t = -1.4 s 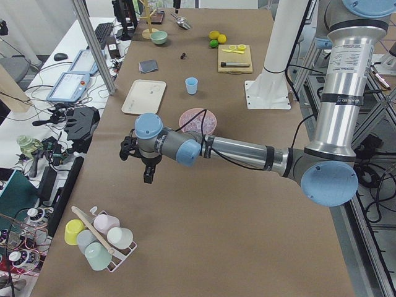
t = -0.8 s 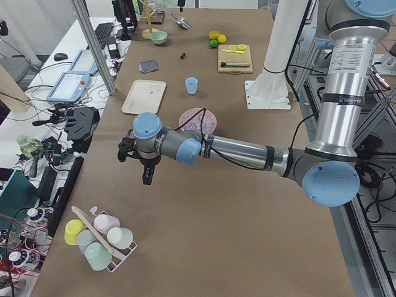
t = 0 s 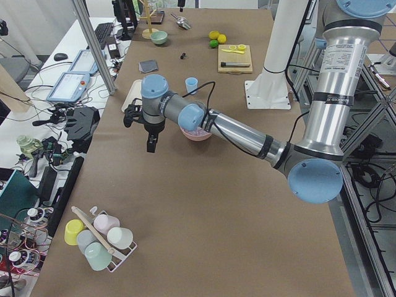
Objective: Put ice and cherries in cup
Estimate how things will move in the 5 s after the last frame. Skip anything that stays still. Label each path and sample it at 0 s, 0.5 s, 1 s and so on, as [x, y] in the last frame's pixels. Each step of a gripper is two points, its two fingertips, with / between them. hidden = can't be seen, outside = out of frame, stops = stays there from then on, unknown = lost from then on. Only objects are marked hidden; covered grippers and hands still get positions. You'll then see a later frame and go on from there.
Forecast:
clear ice cube: hidden hidden hidden [194, 127] [194, 127] [194, 127] [194, 127] [194, 127] [194, 125] [195, 121] [192, 111]
robot's left gripper: [156, 146]/[161, 129] [171, 124]/[176, 109] [182, 116]/[187, 103] [189, 120]/[193, 108] [192, 126]/[195, 113] [194, 127]/[197, 115] [194, 129]/[196, 117] [194, 128]/[197, 118] [195, 127]/[197, 119] [196, 123]/[197, 120] [192, 113]/[193, 110]

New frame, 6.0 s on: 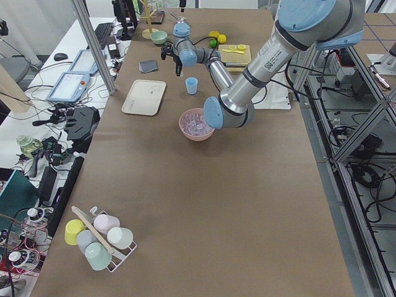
clear ice cube: [178, 75] [182, 77] [186, 79] hidden hidden hidden hidden hidden hidden hidden hidden
robot's left gripper: [178, 76]/[178, 73] [185, 77]/[185, 75] [186, 80]/[187, 77] [185, 80]/[187, 69] [184, 90]/[185, 78] [188, 110]/[189, 98] [188, 122]/[189, 109] [188, 125]/[188, 112] [191, 128]/[191, 117] [193, 128]/[193, 118] [193, 125]/[193, 120]

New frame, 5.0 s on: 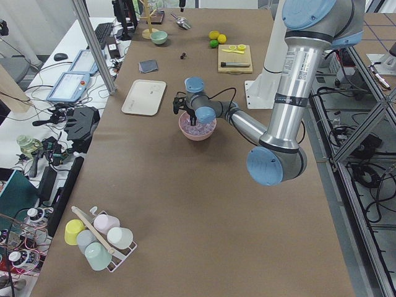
clear ice cube: [192, 125] [187, 103] [185, 87] [189, 83] [191, 81] hidden hidden hidden hidden hidden hidden
robot's left gripper: [193, 125]/[193, 120] [189, 109]/[190, 104] [185, 79]/[186, 75] [189, 78]/[189, 74] [192, 81]/[192, 77] [189, 85]/[190, 74] [189, 109]/[189, 96] [195, 128]/[194, 115] [196, 129]/[195, 117] [199, 128]/[198, 118] [200, 129]/[199, 121]

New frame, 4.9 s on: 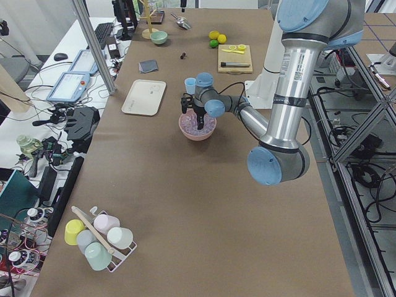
clear ice cube: [200, 129] [199, 126] [198, 123] [197, 119] [194, 103] [190, 87] [187, 75] hidden hidden hidden hidden
robot's left gripper: [200, 129]/[199, 120] [201, 129]/[200, 122] [200, 124]/[200, 121] [195, 116]/[195, 113] [183, 91]/[183, 89] [183, 77]/[183, 75] [189, 76]/[189, 74] [190, 79]/[190, 75] [183, 82]/[184, 71] [172, 101]/[172, 89] [163, 119]/[165, 105]
robot's right gripper: [183, 10]/[182, 6] [183, 10]/[182, 6] [183, 10]/[182, 6] [183, 10]/[181, 5] [183, 11]/[181, 6] [183, 11]/[182, 6] [183, 11]/[182, 6] [183, 11]/[182, 6] [182, 14]/[181, 9] [182, 30]/[182, 25] [188, 50]/[188, 45]

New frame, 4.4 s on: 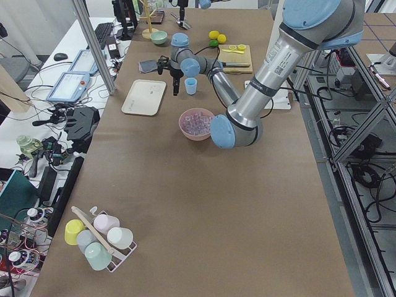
robot's left gripper: [175, 96]/[175, 84] [164, 115]/[166, 102] [161, 123]/[164, 109] stops
robot's right gripper: [181, 25]/[181, 20] [186, 46]/[186, 41] [187, 58]/[187, 52] [185, 58]/[185, 52] [184, 58]/[184, 51] [183, 57]/[183, 51] [182, 57]/[182, 51] [181, 57]/[181, 53] [181, 56]/[181, 54] [180, 54]/[180, 54] [177, 50]/[178, 49]

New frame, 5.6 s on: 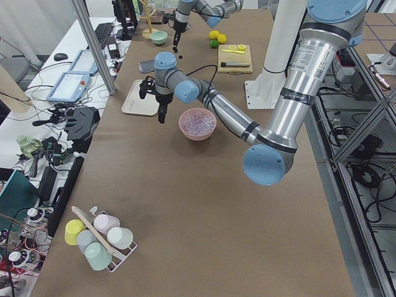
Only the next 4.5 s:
pair of dark cherries: [179, 55] [182, 60] [188, 69] [190, 74] [190, 78] [190, 80] hidden hidden hidden hidden
robot's left gripper: [162, 123]/[165, 109] [164, 126]/[167, 112] [165, 127]/[168, 113] [166, 130]/[169, 115] [166, 130]/[169, 116] [166, 130]/[169, 116] [166, 130]/[169, 116] [166, 130]/[169, 116] [160, 140]/[164, 125] [147, 172]/[153, 154]
robot's right gripper: [174, 49]/[174, 49] [175, 54]/[175, 53] [182, 63]/[182, 63] [186, 69]/[186, 69] [186, 72]/[186, 71] [184, 73]/[184, 73] [183, 74]/[183, 73] [180, 75]/[182, 70] [169, 53]/[171, 47] [168, 18]/[168, 14]

